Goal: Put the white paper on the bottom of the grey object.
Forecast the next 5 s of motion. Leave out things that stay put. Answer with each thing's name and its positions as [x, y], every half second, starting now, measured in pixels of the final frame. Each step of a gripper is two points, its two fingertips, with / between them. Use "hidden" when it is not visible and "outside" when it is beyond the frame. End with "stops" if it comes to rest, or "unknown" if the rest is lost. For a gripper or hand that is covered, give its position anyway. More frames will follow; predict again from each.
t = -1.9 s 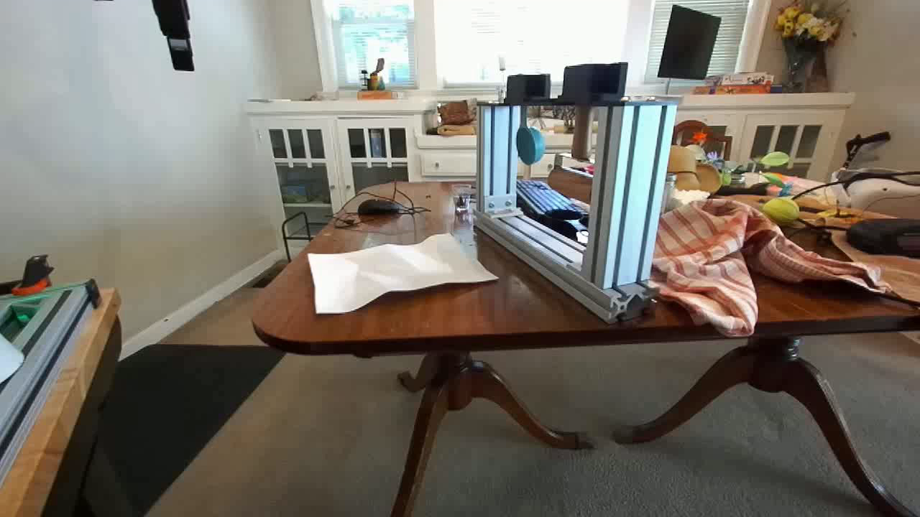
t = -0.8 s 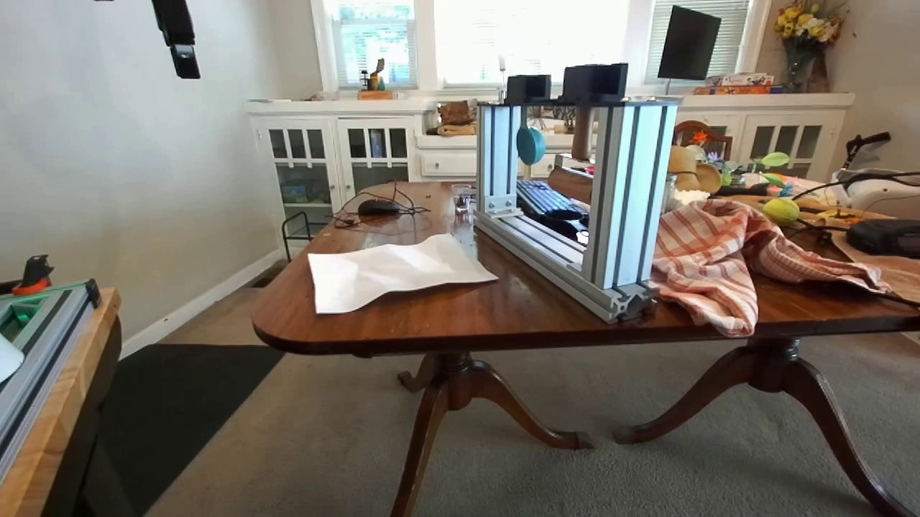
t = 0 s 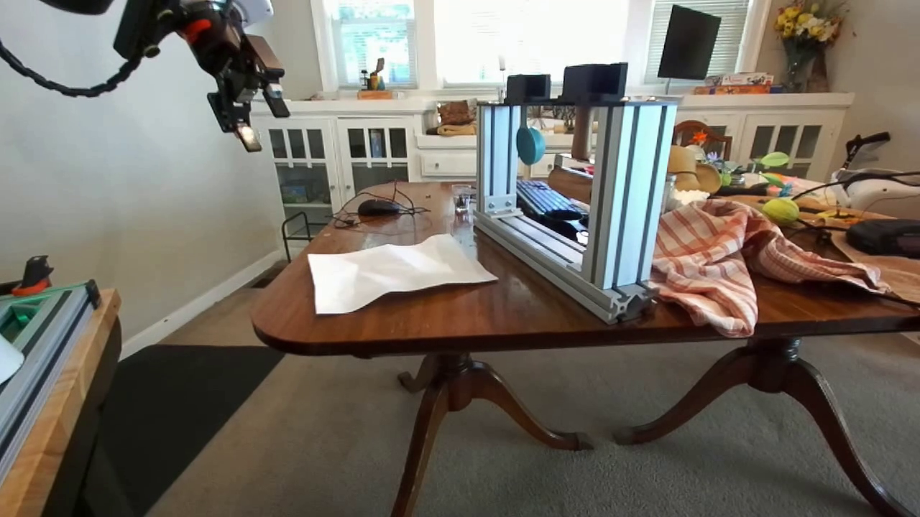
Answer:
gripper: [282, 117]/[256, 149] [296, 132]/[266, 163] [301, 152]/[265, 187] [306, 194]/[266, 232] [310, 197]/[269, 234] [321, 217]/[280, 256] [315, 237]/[276, 277] [326, 229]/[290, 271] [338, 225]/[303, 269] [341, 234]/[307, 277] [347, 240]/[314, 283]

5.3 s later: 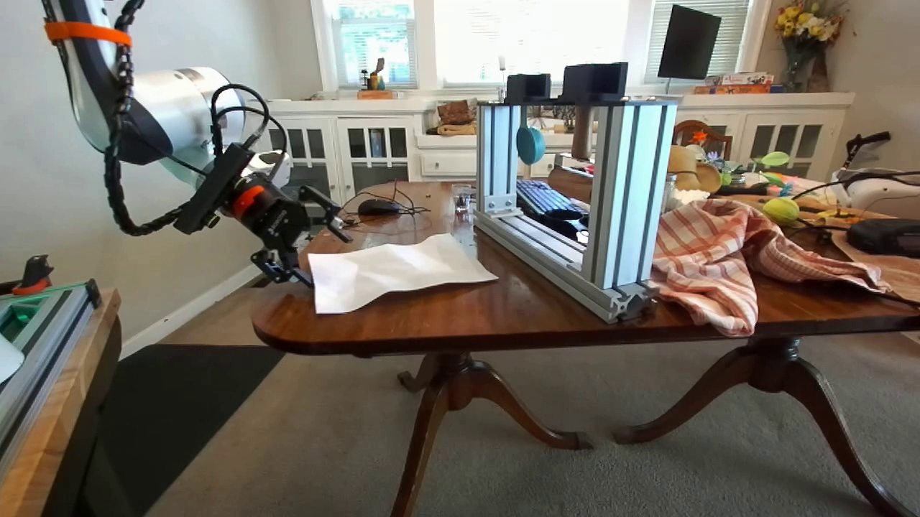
white paper: [397, 269] [397, 269] [403, 268] [412, 266] [418, 266] [408, 261] [390, 225] [390, 183] [406, 160] [423, 139] [445, 154]
gripper: [350, 242]/[319, 284] [352, 246]/[325, 284] [354, 248]/[330, 282] [359, 253]/[344, 275] [352, 269]/[352, 269] [343, 264]/[343, 265] [321, 209]/[320, 210] [326, 130]/[326, 130] [330, 82]/[330, 83] [354, 114]/[354, 115] [374, 131]/[374, 132]

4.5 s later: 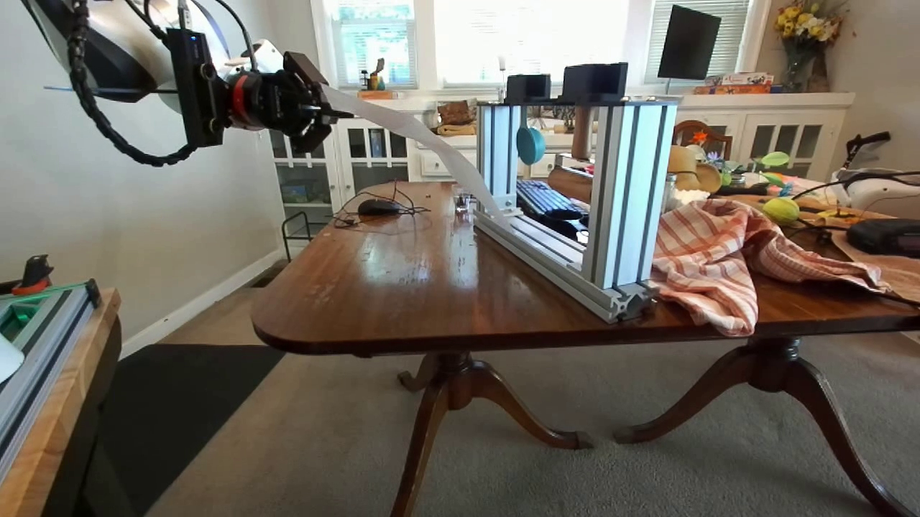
white paper: [421, 138] [443, 153] [465, 168] [486, 173] [506, 182] [521, 201] [525, 213] [519, 225] [520, 230] [528, 230] [540, 227]
gripper: [352, 112]/[352, 113] [372, 130]/[372, 130] [393, 147]/[393, 147] [411, 149]/[411, 149] [432, 151]/[432, 151] [450, 173]/[450, 174] [450, 182]/[450, 182] [450, 205]/[450, 206] [450, 233]/[450, 233] [468, 231]/[468, 231] [490, 231]/[490, 232]

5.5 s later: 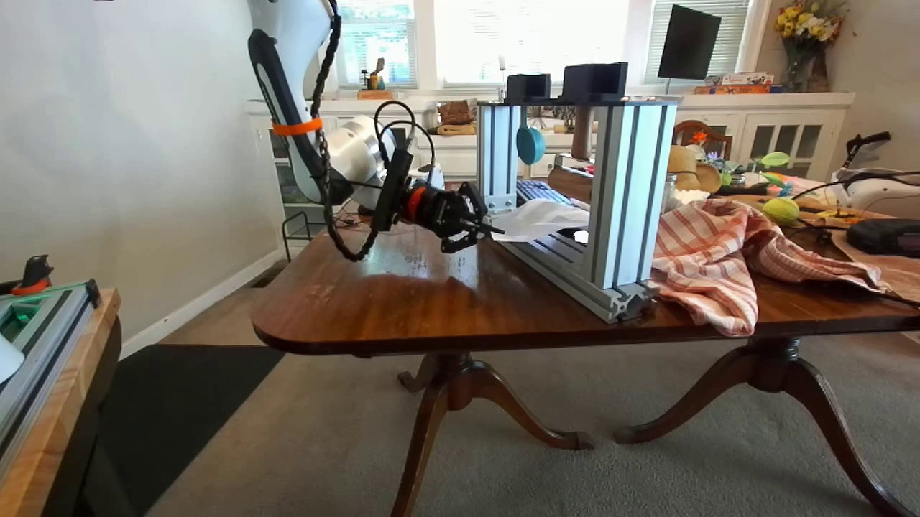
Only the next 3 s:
white paper: [545, 220] [537, 229] [523, 243] stops
gripper: [502, 233]/[502, 233] [504, 232]/[501, 240] [496, 206]/[483, 240] [465, 175]/[449, 219] [443, 146]/[421, 189] [418, 124]/[392, 161] [387, 110]/[366, 145]

